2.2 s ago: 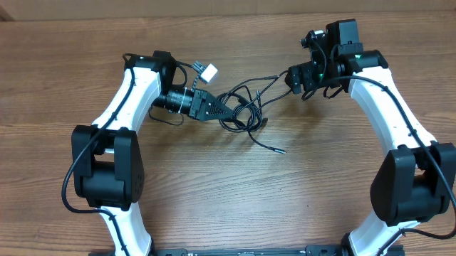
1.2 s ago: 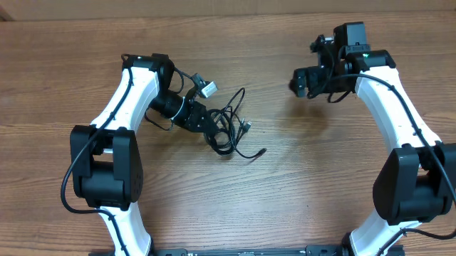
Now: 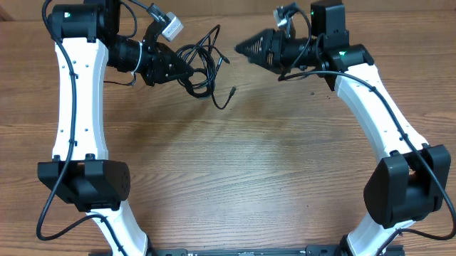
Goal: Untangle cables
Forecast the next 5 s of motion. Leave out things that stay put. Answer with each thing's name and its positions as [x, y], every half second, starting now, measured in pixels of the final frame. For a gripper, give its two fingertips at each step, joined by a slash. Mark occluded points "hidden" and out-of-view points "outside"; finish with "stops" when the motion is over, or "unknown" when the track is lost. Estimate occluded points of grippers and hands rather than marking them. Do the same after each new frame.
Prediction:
tangled black cables: [202, 68] [209, 67] [216, 66] [222, 66] [223, 68] [224, 72] [225, 75] [229, 75] [234, 72] [238, 69] [242, 68]
robot's left gripper: [193, 71]/[193, 71] [207, 71]/[207, 72] [211, 73]/[211, 73] [213, 63]/[213, 63] [220, 68]/[220, 68] [220, 68]/[220, 68] [218, 78]/[218, 78] stops
robot's right gripper: [238, 49]/[247, 57] [228, 51]/[236, 58] [228, 50]/[237, 57] [231, 63]/[242, 70] [228, 53]/[238, 59] [224, 61]/[225, 62] [229, 51]/[229, 51] [274, 38]/[274, 38] [293, 39]/[293, 39] [305, 9]/[305, 9] outside

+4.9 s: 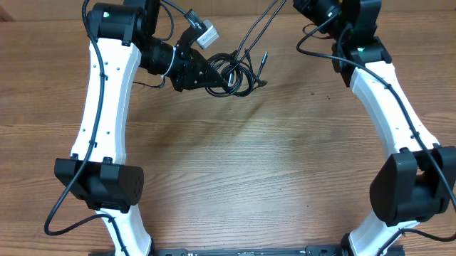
tangled black cables: [240, 67] [252, 70] [261, 76] [263, 84] [258, 92] [254, 87] [216, 87] [196, 95] [197, 102] [197, 106] [202, 103]
robot's left gripper: [220, 81]/[220, 81] [234, 85]/[234, 85] [246, 93]/[246, 93] [247, 97]/[247, 97] [245, 100]/[245, 100] [247, 96]/[247, 97] [207, 66]/[207, 65] [188, 75]/[189, 75] [187, 85]/[187, 85] [192, 86]/[192, 86] [173, 97]/[185, 71]
robot's right gripper: outside outside outside outside outside/[357, 8] [309, 54]/[331, 76] [254, 84]/[280, 88] [205, 109]/[229, 95] [191, 117]/[208, 97] [199, 111]/[206, 102] [207, 111]/[207, 110]

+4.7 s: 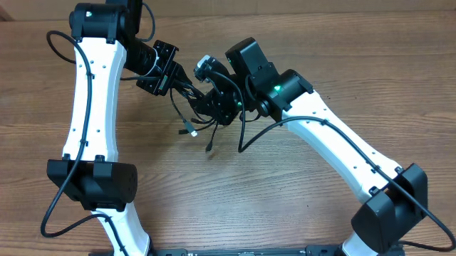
tangled black cables: [195, 105] [206, 102] [199, 89] [196, 81] [192, 82] [192, 85] [196, 82] [196, 80] [193, 79] [194, 76] [196, 75]
robot's left gripper: [188, 84]/[188, 84] [157, 104]/[176, 68] [163, 97]/[180, 73] [167, 97]/[183, 71] [158, 94]/[170, 67] [157, 92]/[167, 68] [158, 99]/[176, 67] [168, 93]/[179, 60] [169, 90]/[179, 57] [176, 83]/[183, 52] [178, 81]/[185, 46]
robot's right gripper: [202, 109]/[202, 108] [212, 107]/[212, 107] [206, 90]/[206, 90] [203, 83]/[203, 82] [201, 86]/[201, 85] [199, 89]/[199, 89] [207, 84]/[207, 84] [204, 84]/[204, 84] stops

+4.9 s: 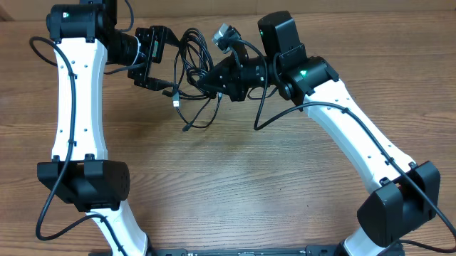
tangled black cables: [195, 73] [203, 81] [215, 85] [220, 83] [209, 78] [202, 76] [202, 76] [204, 78] [203, 78] [218, 62] [213, 64]
robot's left gripper: [177, 83]/[185, 49] [170, 78]/[178, 51] [156, 89]/[182, 69] [170, 92]/[192, 68] [195, 89]/[201, 66] [192, 87]/[195, 66] [189, 84]/[190, 65] [190, 82]/[191, 66] [192, 74]/[192, 65] [188, 81]/[190, 71] [189, 80]/[196, 40]
robot's right gripper: [201, 83]/[201, 83] [211, 88]/[211, 88] [223, 84]/[223, 84] [227, 74]/[227, 74] [220, 58]/[220, 58] [216, 62]/[216, 62] [209, 61]/[209, 61] [210, 66]/[210, 66] [210, 65]/[210, 65] [227, 48]/[227, 48] [216, 54]/[217, 54]

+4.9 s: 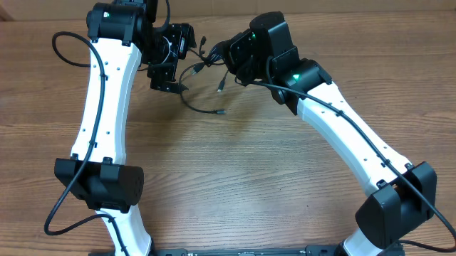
tangled black cables: [214, 63] [209, 67] [204, 71] [193, 80] [174, 98] [176, 99] [184, 97] [200, 92] [205, 88] stops
robot's left gripper: [186, 87]/[194, 48] [199, 79]/[202, 39] [204, 59]/[204, 58] [186, 62]/[186, 62] [166, 86]/[166, 86] [168, 87]/[168, 86] [178, 88]/[178, 87] [169, 101]/[186, 65] [171, 99]/[185, 68] [179, 94]/[189, 69] [180, 90]/[189, 63]
robot's right gripper: [220, 52]/[220, 52] [212, 54]/[212, 54] [214, 58]/[214, 58] [202, 63]/[229, 82] [200, 108]/[218, 85] [183, 101]/[188, 88] [186, 92]/[186, 91] [197, 81]/[197, 81] [215, 58]/[215, 58] [210, 60]/[210, 60] [208, 61]/[208, 61]

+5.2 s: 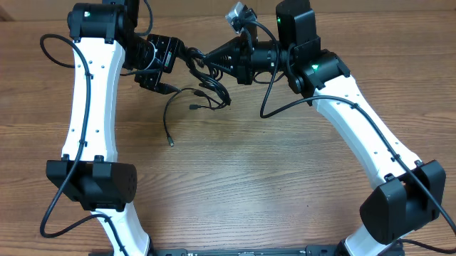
tangled black cables: [204, 84] [202, 86] [204, 89] [208, 82] [207, 83] [207, 86] [207, 87] [200, 91] [187, 99] [177, 105] [180, 106]
robot's left gripper: [180, 89]/[189, 62] [187, 81]/[194, 54] [184, 85]/[191, 63] [177, 97]/[184, 77] [180, 87]/[187, 66] [193, 83]/[201, 60] [197, 70]/[197, 69] [188, 79]/[188, 78] [172, 91]/[172, 90] stops
robot's right gripper: [206, 61]/[207, 61] [204, 65]/[204, 65] [205, 66]/[205, 65] [209, 51]/[209, 51] [205, 58]/[205, 58] [204, 60]/[204, 60] [204, 65]/[204, 65] [207, 80]/[217, 65] [208, 104]/[213, 82] [194, 99]/[197, 86] [188, 100]/[191, 86]

